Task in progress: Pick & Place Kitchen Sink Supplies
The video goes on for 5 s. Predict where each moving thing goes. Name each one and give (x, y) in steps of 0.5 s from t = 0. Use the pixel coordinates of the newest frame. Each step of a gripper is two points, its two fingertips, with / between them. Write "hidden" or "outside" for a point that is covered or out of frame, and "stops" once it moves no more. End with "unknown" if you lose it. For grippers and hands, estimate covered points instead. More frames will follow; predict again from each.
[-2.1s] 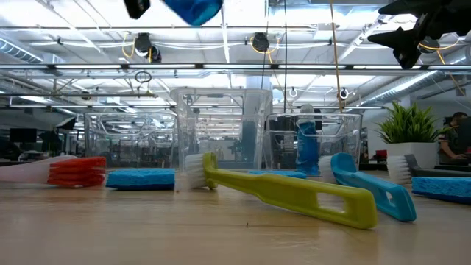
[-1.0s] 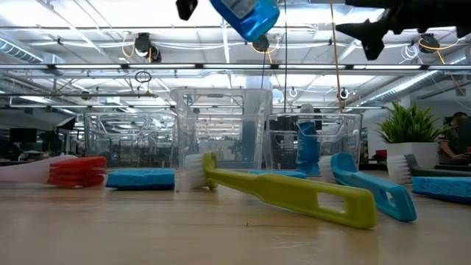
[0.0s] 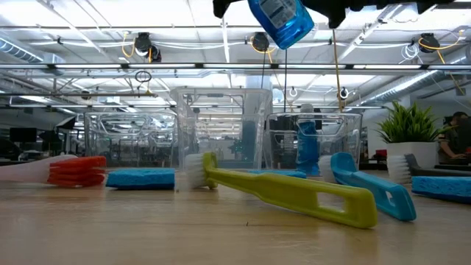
blue dish soap bottle: (278, 15) (278, 16) (279, 18) (285, 22) (288, 16) (288, 21) (292, 25) (293, 27) (296, 36) (307, 63) (316, 86)
robot's right gripper: outside outside outside/(278, 8) outside/(276, 13) outside/(276, 12) outside/(276, 8) outside/(281, 4) outside/(282, 4) (286, 11)/(286, 16) (302, 47)/(304, 50) (312, 74)/(315, 77)

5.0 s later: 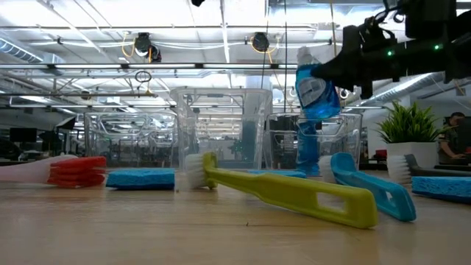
blue dish soap bottle: (316, 86) (315, 106) (314, 125) (315, 129) (315, 129) (315, 130) (313, 134) (313, 137) stops
robot's right gripper: (312, 74)/(315, 77) (307, 100)/(310, 102) (307, 112)/(311, 114) (307, 114)/(312, 116) (307, 114)/(313, 117) (307, 115)/(313, 119) (306, 115)/(314, 119) (306, 115)/(314, 119) (307, 104)/(314, 109) (311, 97)/(318, 102) (312, 102)/(317, 105)

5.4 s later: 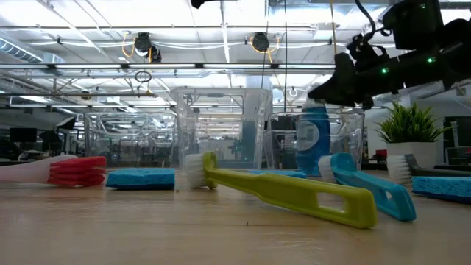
blue dish soap bottle: (313, 137) (296, 110) (288, 118) (284, 130) (284, 136) (288, 138) stops
robot's right gripper: (310, 94)/(314, 98) (293, 76)/(298, 79) (282, 87)/(288, 88) (278, 96)/(284, 98) (275, 104)/(281, 104) (275, 104)/(282, 105) (274, 93)/(281, 94) (289, 31)/(296, 34) outside outside (386, 8)/(377, 25)

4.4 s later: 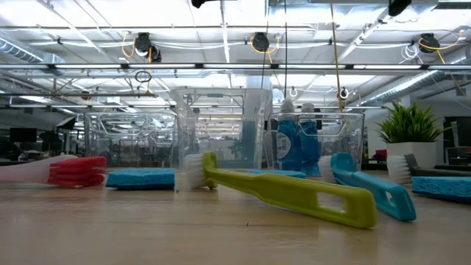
robot's right gripper: outside (387, 1)/(377, 19) (384, 10)/(377, 27) outside outside outside outside outside outside outside outside

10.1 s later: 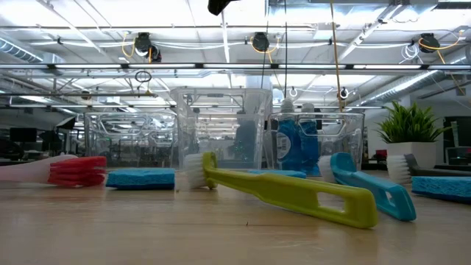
blue dish soap bottle: hidden hidden hidden hidden hidden hidden hidden hidden (450, 1) (359, 10) (355, 15)
robot's left gripper: outside outside outside outside outside outside outside outside (267, 12)/outside (251, 10)/outside (237, 9)/outside

